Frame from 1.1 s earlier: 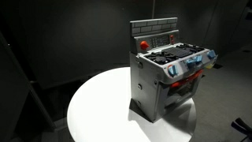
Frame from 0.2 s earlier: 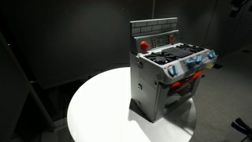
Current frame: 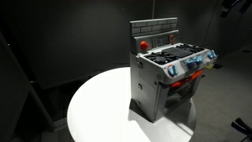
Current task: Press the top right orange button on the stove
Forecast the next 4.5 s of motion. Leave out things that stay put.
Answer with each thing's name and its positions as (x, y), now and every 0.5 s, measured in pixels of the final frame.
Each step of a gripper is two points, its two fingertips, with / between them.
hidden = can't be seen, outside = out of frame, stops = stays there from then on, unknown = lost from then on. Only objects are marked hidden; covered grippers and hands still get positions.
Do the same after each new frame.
black robot gripper: (223, 17)/(241, 13) (203, 22)/(220, 19) (189, 28)/(204, 25) (180, 33)/(195, 30) (176, 36)/(190, 33) (174, 36)/(188, 33) (173, 37)/(187, 33) (174, 37)/(187, 34) (181, 36)/(194, 33) (190, 39)/(203, 36)

